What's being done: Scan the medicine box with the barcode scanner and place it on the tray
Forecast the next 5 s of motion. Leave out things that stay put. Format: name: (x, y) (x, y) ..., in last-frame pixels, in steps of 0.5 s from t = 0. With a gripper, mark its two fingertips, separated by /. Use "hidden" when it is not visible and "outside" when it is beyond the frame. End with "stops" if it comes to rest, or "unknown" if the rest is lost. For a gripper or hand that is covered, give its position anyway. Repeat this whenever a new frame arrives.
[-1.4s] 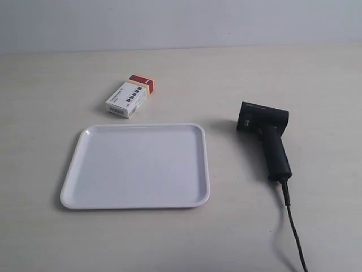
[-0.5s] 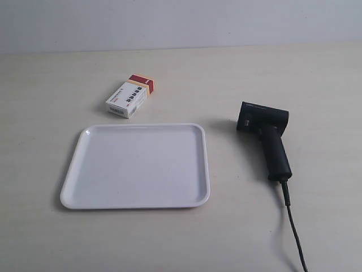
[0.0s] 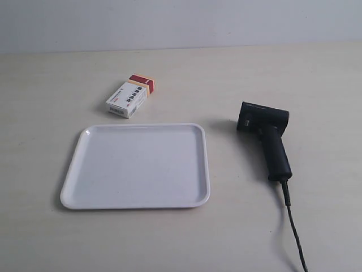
robot's left gripper: outside outside outside outside outside (32, 33)/(68, 28) (80, 29)/(115, 33) (94, 49)/(128, 57) (106, 49)/(139, 55) (120, 63)/(151, 70) (121, 81)/(149, 90)
robot's right gripper: outside outside outside outside (357, 64)/(358, 64) (359, 54)/(359, 54) (342, 94)/(358, 97) (323, 113)/(356, 122) (321, 117)/(355, 126) stops

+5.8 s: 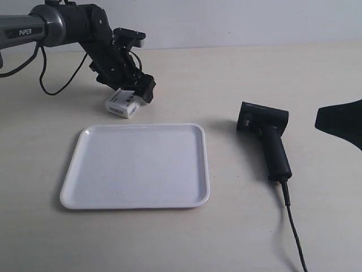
white and red medicine box: (130, 96) (129, 93) (128, 89) (122, 79) (115, 77) (111, 83) (108, 88) (108, 91) (109, 91) stops
black barcode scanner: (268, 137) (268, 137) (268, 137) (268, 137) (268, 137) (268, 137) (268, 137) (268, 137) (268, 137) (269, 136) (271, 129)
robot's left gripper: (122, 91)/(150, 101) (124, 92)/(149, 101) (125, 95)/(145, 102) (118, 76)/(140, 82) (110, 65)/(134, 70) (107, 77)/(132, 83) (103, 85)/(129, 90) (104, 88)/(130, 93) (107, 88)/(132, 92) stops
robot's right gripper: (321, 119)/(355, 127) (321, 119)/(355, 128) (321, 119)/(356, 127) (310, 136)/(344, 140) (288, 113)/(334, 117) (278, 127)/(319, 133) (260, 134)/(297, 139) (254, 142)/(290, 147) (253, 136)/(285, 142) (254, 142)/(283, 146) (260, 143)/(283, 145)

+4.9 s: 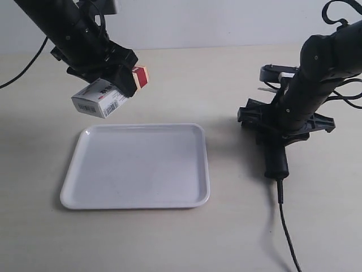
white and red medicine box: (110, 91) (112, 91) (114, 95) (112, 100) (101, 105) (92, 101) (95, 99) (95, 102) (98, 106) (117, 128) (130, 145)
black barcode scanner: (270, 135) (256, 123) (223, 133) (226, 131) (256, 118) (279, 123) (277, 134) (276, 132) (275, 131) (273, 131) (272, 131)
robot's left gripper: (107, 88)/(132, 93) (109, 84)/(134, 89) (112, 101)/(136, 105) (114, 96)/(138, 100) (100, 102)/(125, 108) (87, 95)/(114, 102) (92, 95)/(119, 100) (91, 98)/(118, 103) (92, 97)/(119, 104) (109, 114)/(134, 122) (127, 144)/(150, 152)
robot's right gripper: (258, 141)/(281, 143) (240, 125)/(265, 124) (210, 142)/(235, 138) (200, 145)/(225, 143) (237, 128)/(262, 126) (274, 127)/(298, 129) (265, 140)/(288, 141) (259, 139)/(288, 140) (254, 122)/(292, 126) (262, 93)/(302, 98) (250, 79)/(288, 88)

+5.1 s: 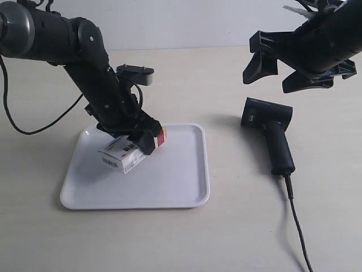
white and red medicine box: (132, 148) (143, 158) (143, 162) stops
robot's left gripper: (130, 144)/(153, 152) (140, 151)/(161, 164) (133, 152)/(166, 172) (132, 136)/(160, 155) (139, 89)/(140, 90) (134, 48)/(135, 48) outside outside outside outside outside
robot's right gripper: (247, 79)/(285, 87) (247, 79)/(284, 87) (247, 79)/(284, 87) (247, 79)/(284, 87) (260, 82)/(272, 84) (285, 31)/(286, 31) outside stops

